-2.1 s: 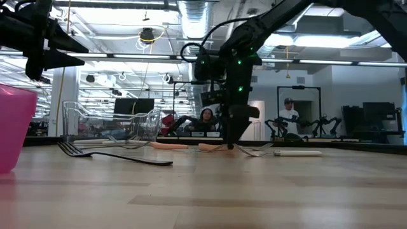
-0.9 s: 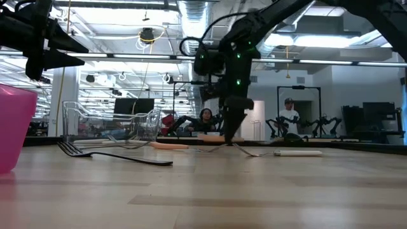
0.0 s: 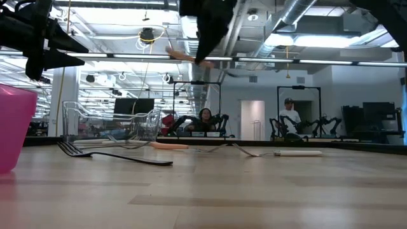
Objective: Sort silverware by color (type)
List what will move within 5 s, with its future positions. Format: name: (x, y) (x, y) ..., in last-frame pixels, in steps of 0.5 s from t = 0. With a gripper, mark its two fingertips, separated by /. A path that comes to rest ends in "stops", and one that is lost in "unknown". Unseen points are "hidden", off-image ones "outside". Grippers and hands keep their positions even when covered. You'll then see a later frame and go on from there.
robot's right gripper: (197, 65)/(197, 66) (204, 9)/(202, 15) outside outside outside outside outside outside outside outside outside

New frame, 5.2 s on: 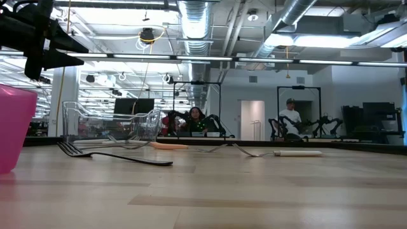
robot's right gripper: outside outside outside outside (250, 59)/(249, 64) (188, 51)/(195, 56) (176, 106)/(184, 105) (176, 134)/(185, 133) (183, 143)/(190, 141) (186, 150)/(193, 148) (192, 151)/(195, 151)

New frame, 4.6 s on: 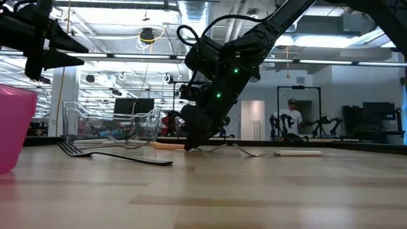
orange-handled fork: (186, 148) (186, 148) (186, 133) (189, 82) (217, 26) (287, 8) (351, 10) hidden hidden hidden hidden
robot's right gripper: (186, 150)/(194, 148) (193, 151)/(195, 151) (192, 142)/(193, 142) (189, 85)/(190, 86) (216, 33)/(216, 35) outside outside outside outside outside outside

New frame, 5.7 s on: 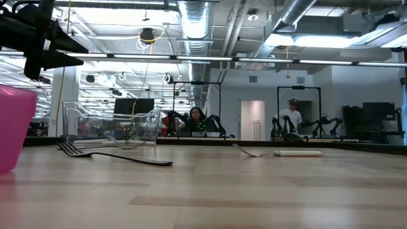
robot's left gripper: (84, 63)/(88, 53) (84, 63)/(88, 53) (84, 63)/(88, 53) (84, 63)/(88, 53) (84, 63)/(88, 53) (87, 59)/(88, 46) (89, 51)/(88, 37) (96, 50)/(94, 40) (115, 54)/(107, 46) (135, 88)/(120, 86) (125, 139)/(103, 141)
robot's right gripper: outside outside outside outside outside/(400, 26) (226, 19)/(230, 29) (186, 45)/(193, 50) (189, 40)/(195, 47) (190, 42)/(196, 48) (200, 43)/(205, 49) (208, 46)/(213, 53)

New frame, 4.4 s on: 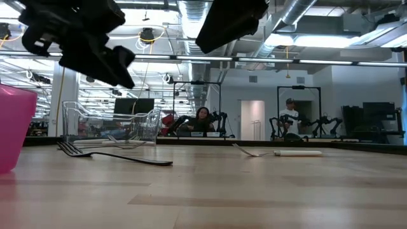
black fork: (113, 155) (113, 155) (113, 155) (121, 144) (125, 91) (122, 37) hidden hidden (100, 3) (113, 3) (129, 4)
robot's left gripper: (133, 83)/(121, 80) (125, 129)/(103, 130) (116, 161)/(98, 164) (113, 161)/(113, 161) (128, 102)/(128, 102) outside outside outside outside outside outside
robot's right gripper: (197, 45)/(203, 51) (206, 44)/(211, 51) (209, 43)/(213, 51) (212, 37)/(216, 46) (215, 28)/(220, 38) outside/(180, 1) outside outside outside outside outside

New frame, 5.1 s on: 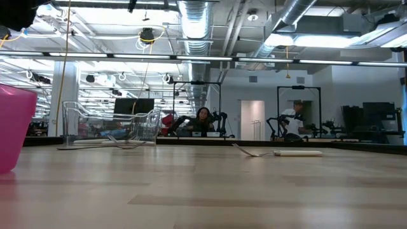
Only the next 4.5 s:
black fork: (132, 4) (139, 5) (146, 6) (148, 8) (146, 7) (141, 5) hidden hidden hidden hidden

